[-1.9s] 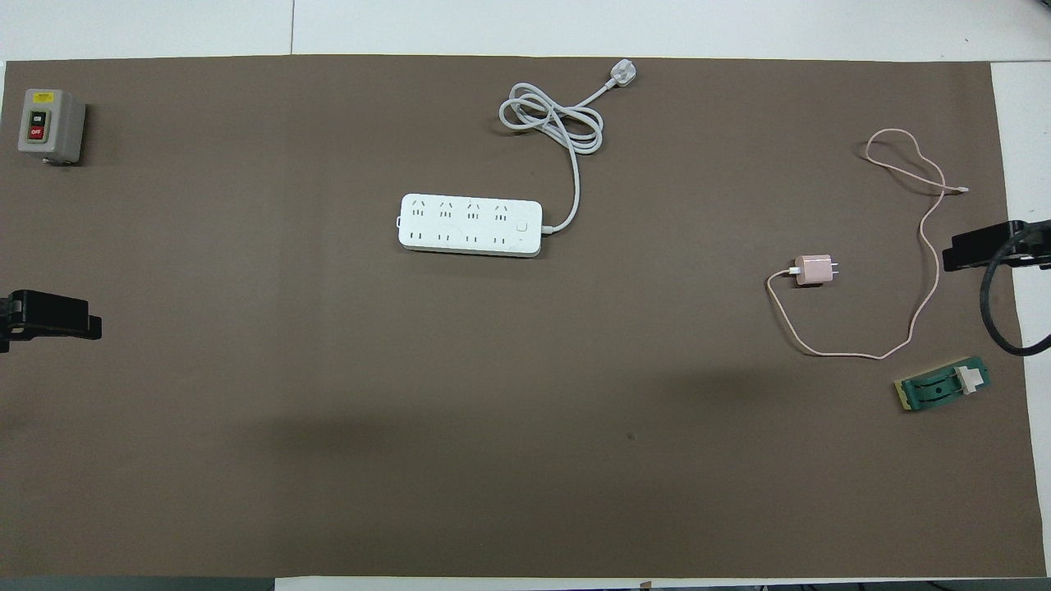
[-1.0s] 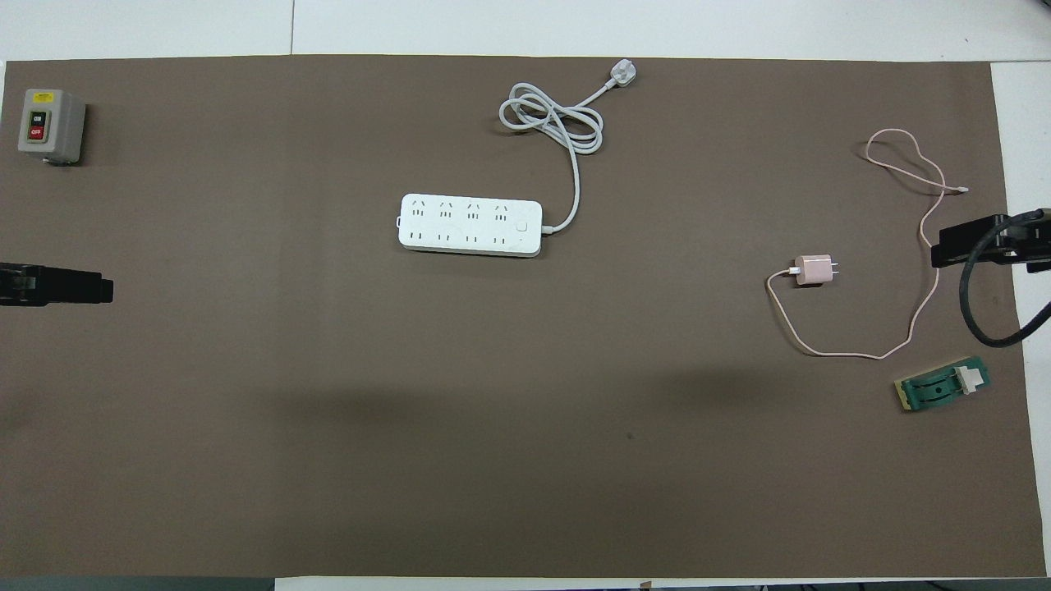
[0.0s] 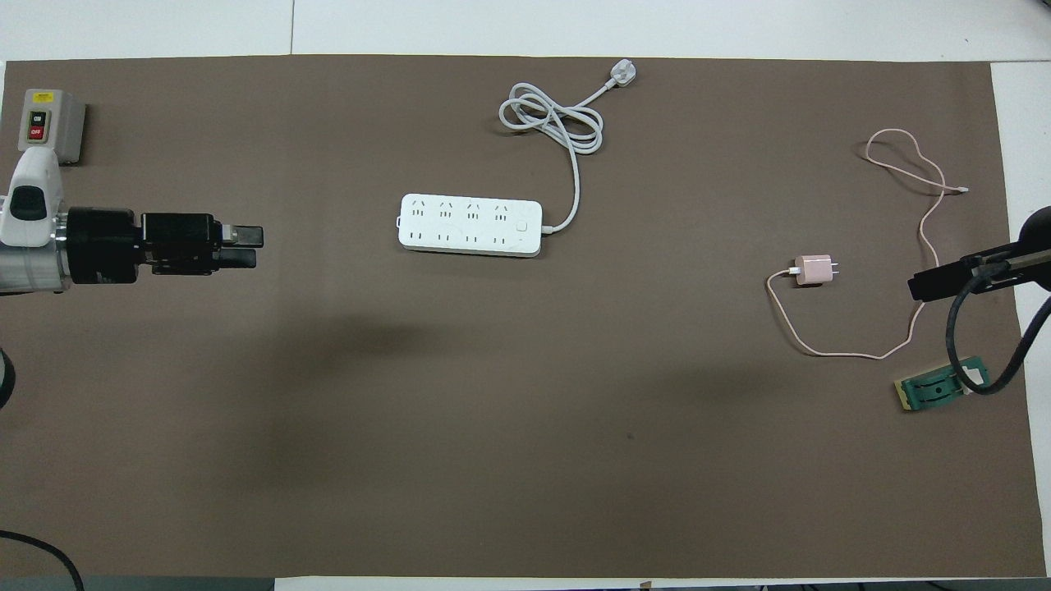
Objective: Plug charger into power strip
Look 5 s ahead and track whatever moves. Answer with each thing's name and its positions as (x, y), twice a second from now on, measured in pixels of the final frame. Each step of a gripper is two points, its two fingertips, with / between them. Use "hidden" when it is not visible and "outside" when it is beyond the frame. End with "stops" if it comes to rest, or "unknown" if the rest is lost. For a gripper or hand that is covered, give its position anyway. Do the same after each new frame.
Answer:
robot's left gripper: (259, 237)/(252, 257) (354, 204)/(361, 233) (412, 188)/(427, 224) (429, 200)/(441, 223) (435, 206)/(447, 224) (451, 221)/(464, 243) stops
robot's right gripper: (1000, 267)/(918, 288) (987, 262)/(906, 283) (968, 254)/(892, 268) (918, 291)/(856, 255) (911, 299)/(866, 247) (898, 304)/(880, 242) (852, 298)/(846, 237) (848, 302)/(844, 244) (832, 304)/(824, 248) (827, 302)/(820, 247) (825, 299)/(820, 243)

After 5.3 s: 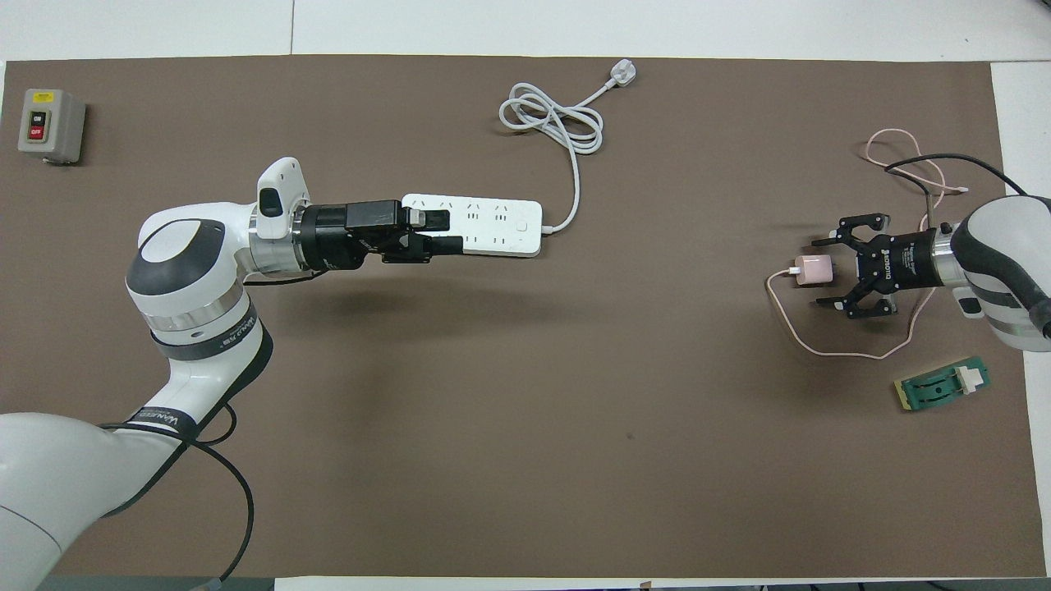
pink charger with cable: (815, 269) (815, 269) (811, 264) (777, 244) (691, 219) (590, 218) (533, 225) (514, 238) (523, 241) stops
robot's left gripper: (447, 219)/(460, 242) (437, 206)/(448, 230) (440, 205)/(451, 232) (443, 200)/(456, 229) (449, 197)/(463, 226) (448, 196)/(463, 226) (448, 196)/(462, 225) (455, 205)/(467, 231) stops
robot's right gripper: (819, 298)/(814, 244) (814, 290)/(810, 247) (806, 280)/(804, 252) (786, 256)/(784, 227) (680, 233)/(680, 202) (579, 239)/(581, 207) (528, 243)/(533, 210) (509, 257)/(513, 223) (518, 260)/(523, 226) stops

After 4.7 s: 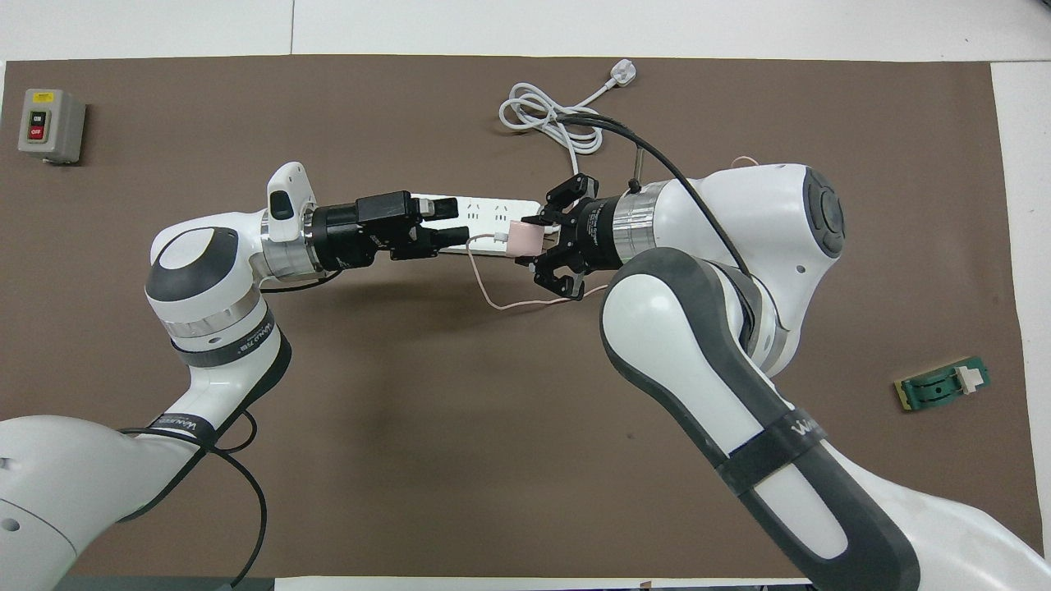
pink charger with cable: (525, 240) (525, 240) (519, 244) (514, 248) (514, 248) (514, 248) (514, 248) (512, 246) (492, 239) (399, 214) (232, 229)
robot's left gripper: (455, 205)/(466, 231) (465, 208)/(473, 231) (492, 218)/(493, 238) (510, 222)/(509, 242) (510, 222)/(509, 242) (518, 225)/(517, 238) (518, 228)/(518, 235) (516, 228)/(515, 235) (498, 220)/(498, 227) (406, 193)/(401, 199) (225, 211)/(208, 211)
robot's right gripper: (521, 258)/(526, 224) (521, 258)/(526, 224) (520, 260)/(525, 226) (511, 266)/(516, 232) (511, 266)/(516, 232) (511, 266)/(516, 231) (511, 264)/(516, 230) (511, 271)/(518, 225) (518, 280)/(528, 211) (587, 245)/(597, 173) (720, 212)/(739, 142)

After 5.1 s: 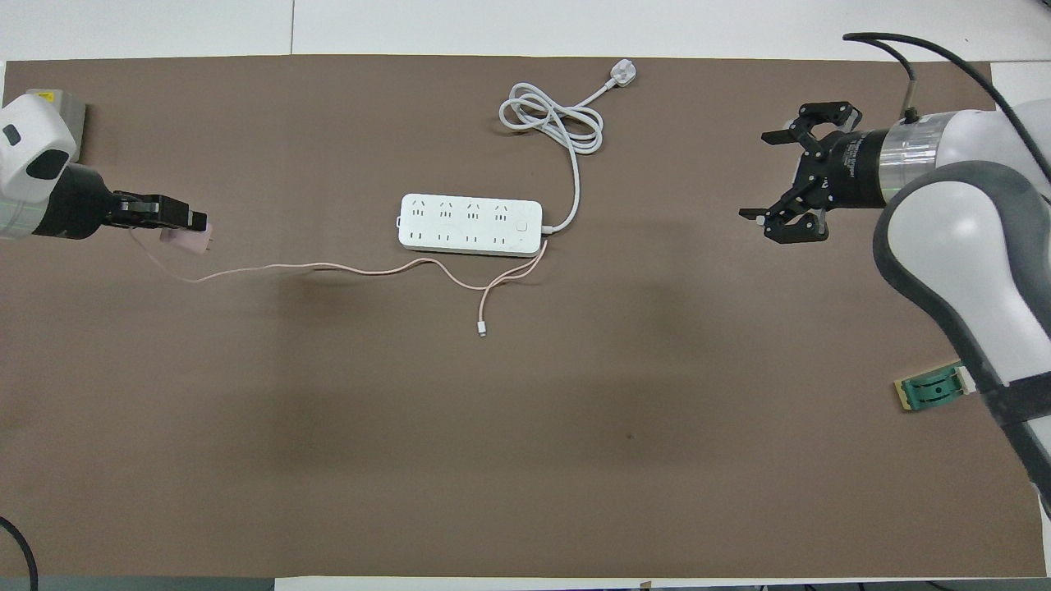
pink charger with cable: (187, 235) (171, 247) (175, 231) (202, 221) (248, 216) (302, 209) hidden hidden hidden hidden hidden
robot's left gripper: (200, 222)/(182, 222) (185, 232)/(164, 231) (192, 209)/(170, 214) (173, 190)/(156, 207) (218, 188)/(209, 211) (286, 202)/(280, 224) (353, 197)/(350, 217) (359, 186)/(356, 206) (387, 187)/(385, 206) stops
robot's right gripper: (746, 210)/(767, 141) (817, 226)/(811, 150) (880, 267)/(832, 202) (890, 250)/(833, 197) (890, 250)/(833, 197) (904, 247)/(844, 200) (906, 247)/(843, 203) (906, 247)/(843, 203) (911, 249)/(845, 211) (924, 256)/(861, 217) (964, 235)/(891, 227)

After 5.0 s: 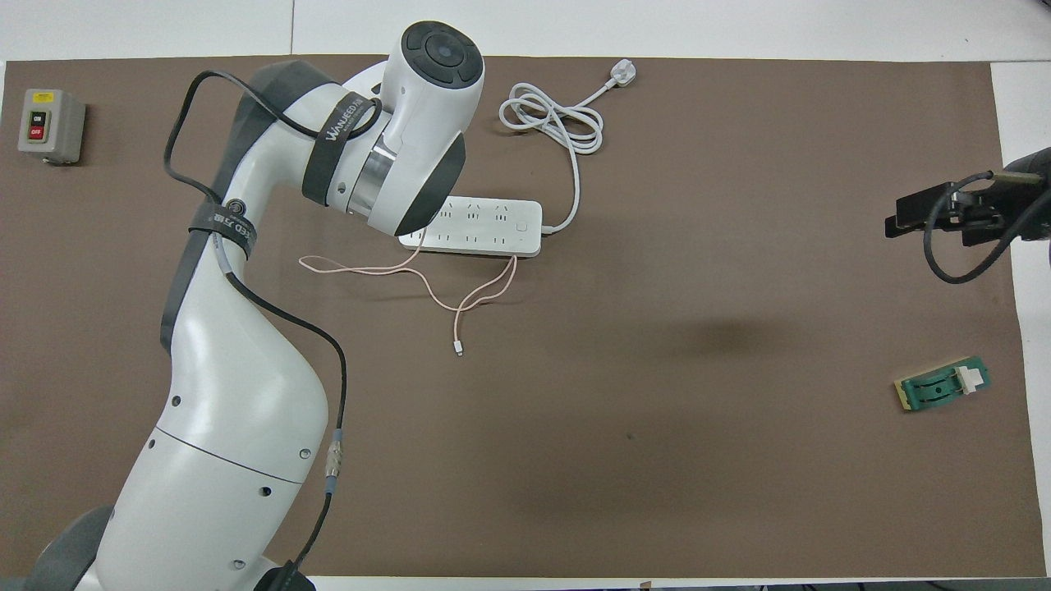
robot's left gripper: (394, 189)/(392, 209) (410, 214)/(408, 233) stops
robot's right gripper: (963, 236)/(890, 227) (1018, 230)/(940, 246) (1048, 245)/(966, 245) outside/(979, 242) (1046, 246)/(962, 245) (979, 237)/(895, 247) outside/(980, 244) outside/(980, 240) outside/(990, 243) stops

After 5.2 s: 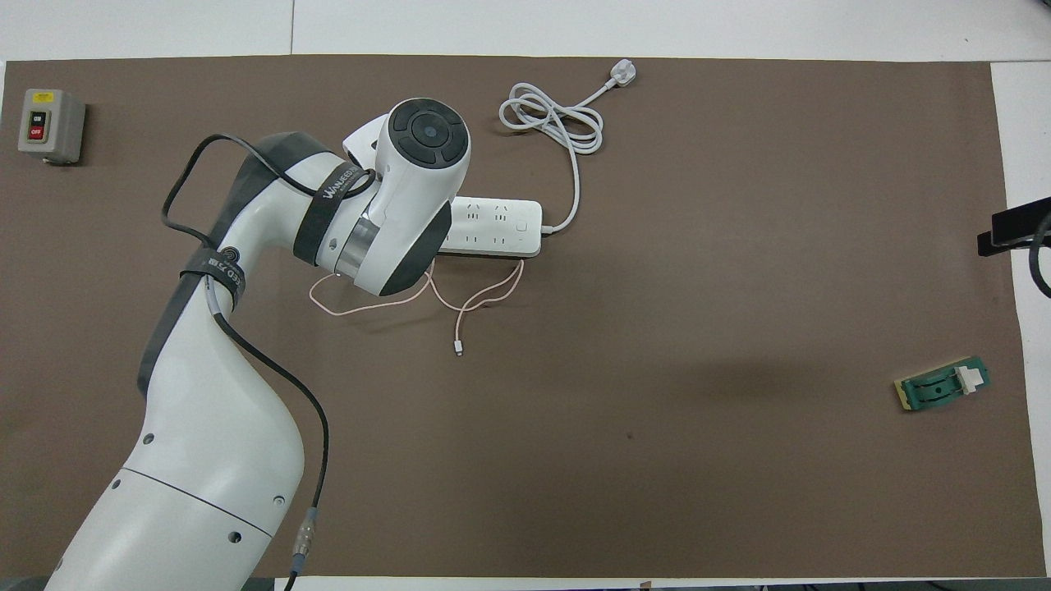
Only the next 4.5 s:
robot's left gripper: (404, 220)/(401, 240) (403, 220)/(401, 239) (403, 219)/(400, 238) (403, 219)/(400, 238) (404, 221)/(402, 240) (404, 221)/(402, 240) (402, 198)/(396, 238) (348, 146)/(337, 213) (230, 132)/(194, 206) (64, 190)/outside

